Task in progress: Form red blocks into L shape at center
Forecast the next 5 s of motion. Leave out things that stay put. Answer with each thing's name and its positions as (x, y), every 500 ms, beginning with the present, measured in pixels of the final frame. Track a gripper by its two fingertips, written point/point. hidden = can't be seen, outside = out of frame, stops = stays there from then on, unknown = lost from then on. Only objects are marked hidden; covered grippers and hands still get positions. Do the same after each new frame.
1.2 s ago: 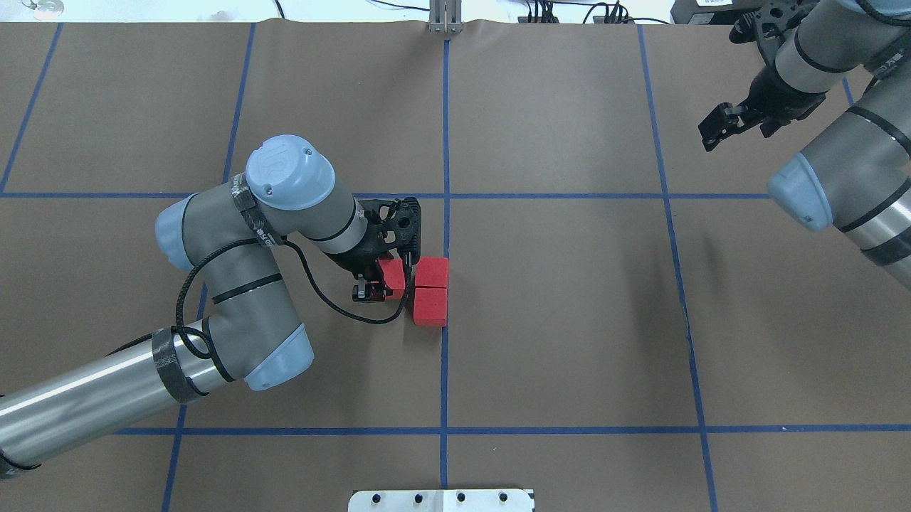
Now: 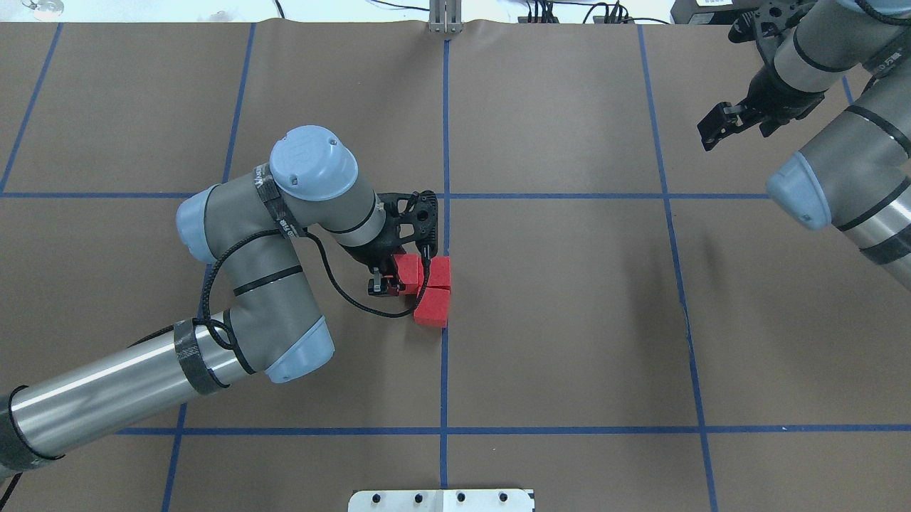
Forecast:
robot's left gripper: (403, 260)/(402, 289) (402, 258)/(401, 287) (400, 259)/(399, 288) (401, 262)/(400, 290) (401, 262)/(400, 291) (401, 262)/(400, 291) (401, 258)/(399, 294) (399, 243)/(397, 292) (343, 205)/(344, 257) (213, 163)/(223, 212) (46, 168)/(84, 205)
robot's right gripper: (706, 146)/(760, 133) (706, 146)/(760, 133) (706, 146)/(760, 133) (706, 146)/(760, 133) (706, 146)/(760, 133) (706, 146)/(760, 133) (706, 147)/(759, 134) (706, 147)/(759, 134) (710, 147)/(763, 133) (732, 144)/(787, 133) (797, 138)/(853, 126)

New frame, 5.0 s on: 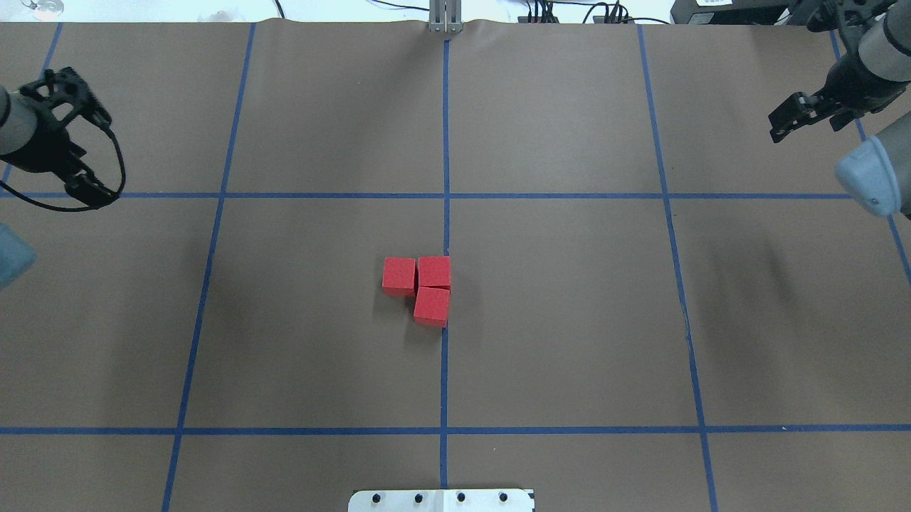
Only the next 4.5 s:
robot's left gripper: (55, 167)/(91, 204) outside outside outside outside outside outside stops
robot's right gripper: (792, 138)/(848, 126) (877, 157)/outside (898, 177)/outside (904, 182)/outside (907, 185)/outside outside outside outside stops

